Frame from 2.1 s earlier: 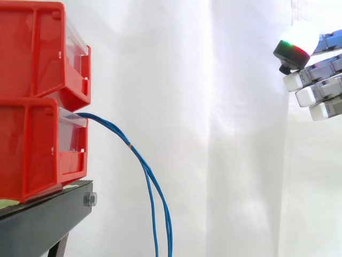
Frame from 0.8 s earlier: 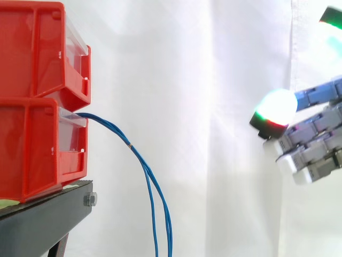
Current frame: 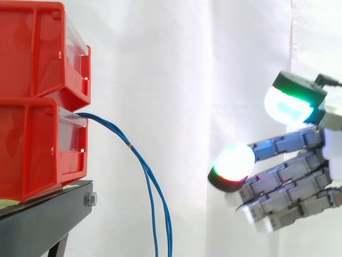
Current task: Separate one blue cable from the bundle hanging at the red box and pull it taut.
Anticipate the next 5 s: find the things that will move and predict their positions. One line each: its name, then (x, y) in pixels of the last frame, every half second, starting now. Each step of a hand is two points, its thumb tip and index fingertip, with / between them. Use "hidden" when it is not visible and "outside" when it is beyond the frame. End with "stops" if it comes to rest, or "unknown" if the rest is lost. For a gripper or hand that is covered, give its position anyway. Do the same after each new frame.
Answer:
five-fingered robot hand: (278, 113)/(228, 160) (261, 135)/(215, 177) (221, 157)/(178, 198) (201, 159)/(156, 200) (185, 158)/(138, 201) (177, 153)/(125, 200) (168, 148)/(113, 198) (165, 145)/(111, 195) (167, 145)/(116, 190) (167, 145)/(122, 179) (161, 149)/(128, 166)

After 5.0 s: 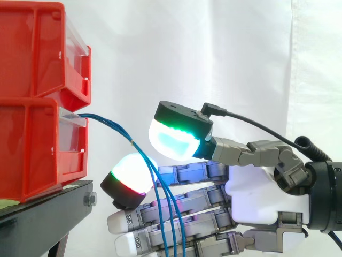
blue cable with tan tag: (153, 165) (153, 164) (155, 162) (157, 161) (156, 162) (160, 161) (166, 159) (172, 157) (177, 156) (183, 150) (191, 143)
blue cable: (150, 169) (148, 167) (148, 165) (149, 164) (149, 165) (158, 164) (164, 162) (170, 160) (175, 159) (180, 153) (186, 145)
blue cable: (152, 167) (152, 165) (153, 163) (155, 161) (155, 163) (159, 162) (165, 160) (171, 158) (176, 157) (181, 151) (189, 143)
five-fingered robot hand: (161, 149)/(128, 166) (160, 140)/(126, 161) (158, 131)/(124, 156) (155, 127)/(123, 152) (153, 129)/(120, 153) (154, 133)/(119, 161) (159, 132)/(126, 164) (163, 131)/(133, 166) (168, 129)/(139, 167) (171, 125)/(144, 151) (175, 124)/(148, 135)

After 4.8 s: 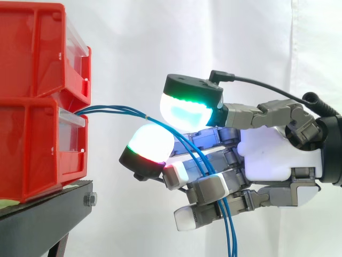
blue cable with tan tag: (190, 144) (192, 142) (193, 141) (195, 139) (196, 137) (198, 135) (200, 134) (207, 133) (211, 128) (213, 122) (213, 122)
blue cable: (185, 146) (188, 144) (189, 142) (191, 140) (192, 138) (194, 136) (197, 135) (202, 131) (204, 125) (209, 120) (208, 120)
blue cable: (188, 143) (191, 143) (191, 142) (192, 139) (193, 137) (196, 136) (198, 136) (203, 134) (206, 128) stops
five-fingered robot hand: (174, 123)/(147, 136) (178, 125)/(150, 134) (174, 120)/(152, 132) (178, 115)/(156, 131) (183, 109)/(159, 130) (178, 114)/(164, 129) (178, 118)/(169, 129) (197, 124)/(176, 127) (190, 105)/(177, 122) (189, 105)/(184, 119) (193, 109)/(184, 119)

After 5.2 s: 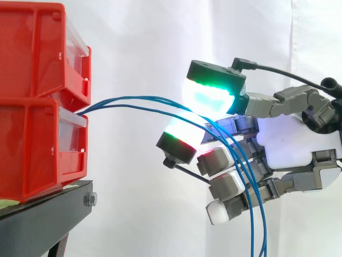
blue cable with tan tag: (213, 123) (212, 123) (212, 123) (211, 123) (211, 124) (211, 124) (210, 124) (209, 126) (208, 130) (208, 129) (209, 127)
blue cable: (207, 120) (206, 121) (206, 121) (205, 122) (206, 121) (207, 122) (205, 121) (205, 123) (204, 128) (204, 126) (205, 124)
blue cable: (206, 130) (205, 131) (204, 132) (203, 132) (203, 132) (200, 135) (199, 137) (199, 141) stops
robot's hand: (212, 103) (208, 100) (209, 102) (228, 133) (206, 97) (208, 102) (210, 102) (211, 103) (210, 110) (210, 109) (206, 101)

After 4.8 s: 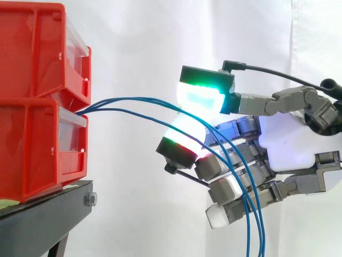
five-fingered robot hand: (190, 112)/(183, 124) (191, 113)/(183, 124) (192, 114)/(183, 124) (192, 112)/(184, 122) (191, 112)/(185, 122) (189, 114)/(185, 122) (190, 114)/(186, 122) (193, 114)/(186, 123) (195, 113)/(186, 124) (207, 124)/(186, 121) (205, 121)/(185, 120)

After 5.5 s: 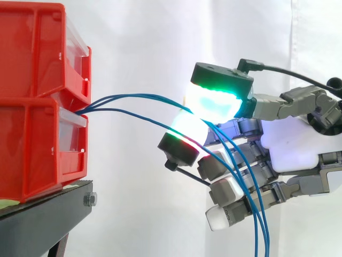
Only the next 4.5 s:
blue cable with tan tag: (211, 124) (213, 126) (215, 127) (215, 126) (213, 126) (208, 125) (204, 125) (203, 126) (201, 127) (204, 129)
blue cable: (207, 123) (210, 125) (213, 126) (213, 126) (209, 124) (203, 122) (196, 121) (185, 125) (180, 128) (179, 131)
blue cable: (199, 145) (200, 149) (201, 149) (202, 148) (188, 154) (164, 162) (144, 169) (141, 169) stops
five-fingered robot hand: (198, 114)/(185, 120) (207, 115)/(187, 123) (202, 112)/(188, 124) (197, 112)/(188, 124) (198, 114)/(187, 123) (199, 116)/(184, 122) (202, 120)/(182, 122) (205, 126)/(180, 124) (199, 119)/(180, 127) (194, 121)/(182, 128)

